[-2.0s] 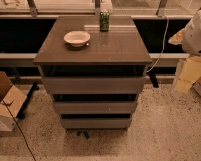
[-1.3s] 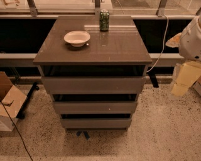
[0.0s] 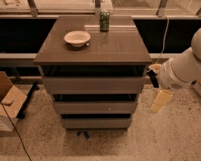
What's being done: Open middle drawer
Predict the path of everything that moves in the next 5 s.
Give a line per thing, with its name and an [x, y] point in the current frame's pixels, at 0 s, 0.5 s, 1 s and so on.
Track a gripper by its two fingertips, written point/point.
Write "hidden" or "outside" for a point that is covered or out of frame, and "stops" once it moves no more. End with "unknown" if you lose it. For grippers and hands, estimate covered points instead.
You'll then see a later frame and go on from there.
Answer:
robot gripper: [149, 67]/[151, 112] [146, 70]/[147, 113] [141, 75]/[140, 116] [135, 81]/[131, 120] [132, 86]/[126, 123] [130, 90]/[124, 124] [128, 89]/[120, 123] [126, 91]/[118, 122] [125, 92]/[115, 122] [123, 94]/[114, 121] [121, 94]/[112, 120]

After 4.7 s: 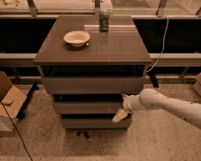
gray drawer: [95, 105] [95, 105] [95, 105] [95, 105] [95, 106] [95, 108] [95, 109] stops
robot gripper: [122, 94]/[113, 121] [120, 94]/[111, 120] [118, 95]/[109, 119] [116, 97]/[108, 117] [114, 100]/[108, 116] [113, 104]/[109, 115] [111, 108]/[110, 114] [112, 109]/[111, 115] [113, 108]/[109, 118] [115, 106]/[109, 124] [117, 105]/[110, 128]

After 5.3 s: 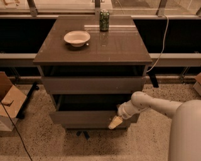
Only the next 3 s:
gray drawer: [95, 110] [95, 111] [94, 113] [94, 115] [94, 118] [94, 122] [94, 126]
robot gripper: [117, 106]/[110, 128] [115, 111]/[111, 126] [113, 116]/[112, 124] [116, 119]/[114, 132] [121, 122]/[115, 147] [123, 131]/[118, 152] [125, 138]/[119, 159]

